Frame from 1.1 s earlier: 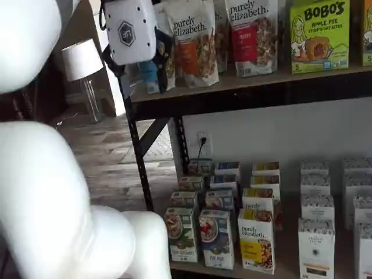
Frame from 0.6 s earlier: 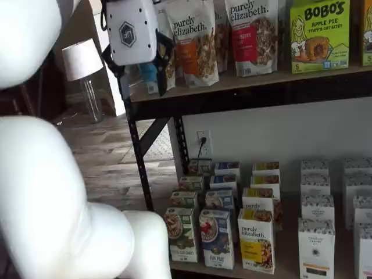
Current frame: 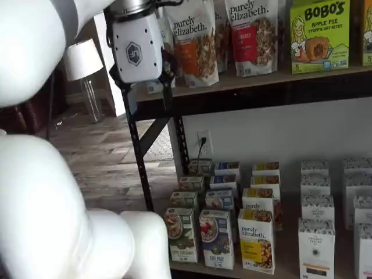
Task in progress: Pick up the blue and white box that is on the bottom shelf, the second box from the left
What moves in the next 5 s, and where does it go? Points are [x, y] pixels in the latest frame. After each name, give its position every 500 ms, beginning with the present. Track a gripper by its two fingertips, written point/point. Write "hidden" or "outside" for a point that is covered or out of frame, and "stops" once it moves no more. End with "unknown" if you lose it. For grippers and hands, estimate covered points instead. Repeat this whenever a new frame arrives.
gripper: [133, 108]/[166, 105] [138, 126]/[170, 124] [145, 141]/[175, 139] [151, 153]/[181, 152] [156, 169]/[185, 170] [161, 185]/[189, 184] [165, 196]/[192, 196] [169, 202]/[194, 202] [176, 206]/[201, 206] [181, 212]/[205, 213] [186, 217]/[210, 218]

